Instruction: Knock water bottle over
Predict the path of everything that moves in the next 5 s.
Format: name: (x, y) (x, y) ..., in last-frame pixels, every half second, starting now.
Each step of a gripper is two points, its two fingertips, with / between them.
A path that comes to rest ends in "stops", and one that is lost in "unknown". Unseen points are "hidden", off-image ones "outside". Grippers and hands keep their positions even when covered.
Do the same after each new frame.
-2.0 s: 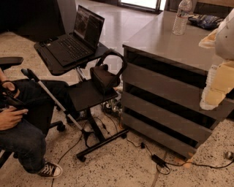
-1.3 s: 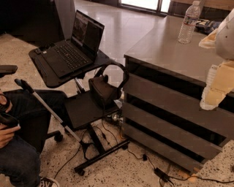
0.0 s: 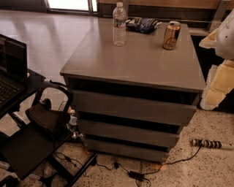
clear plastic water bottle: (120, 25) (132, 32) (144, 39) (145, 44) (122, 46) (105, 48) (100, 51) (97, 53) stops
robot gripper: (205, 107)/(200, 45) (205, 107)/(199, 44) (205, 107)/(199, 44) (205, 107)/(199, 44) (205, 107)/(199, 44) (205, 107)/(199, 44) (205, 106)/(199, 44) (199, 104)/(195, 43) (173, 97)/(177, 37) (144, 88)/(158, 30) (120, 76)/(145, 28)

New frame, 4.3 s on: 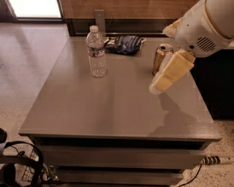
robot gripper: (153, 91)/(163, 32) (127, 80)/(149, 29) (105, 67)/(137, 28) (102, 65)/(134, 28) (96, 61)/(127, 28) (92, 60)/(124, 32) (88, 60)/(121, 35) (84, 63)/(117, 41) (82, 64)/(113, 44) (87, 57)/(103, 47) (87, 56)/(100, 47)

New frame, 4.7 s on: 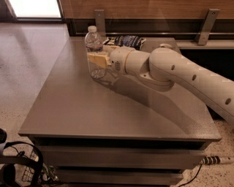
clear plastic water bottle: (95, 53) (94, 53) (94, 48) (96, 41) (101, 45) (105, 54) (102, 61) (96, 68) (88, 74) (82, 78) (83, 77)
robot gripper: (88, 56)/(101, 47) (87, 56)/(99, 47) (88, 51)/(99, 42) (90, 44)/(99, 35) (94, 48)/(101, 38) (99, 57)/(104, 46) (96, 65)/(101, 54) (91, 73)/(95, 61) (83, 80)/(88, 68) (77, 84)/(82, 72) (77, 83)/(82, 70)

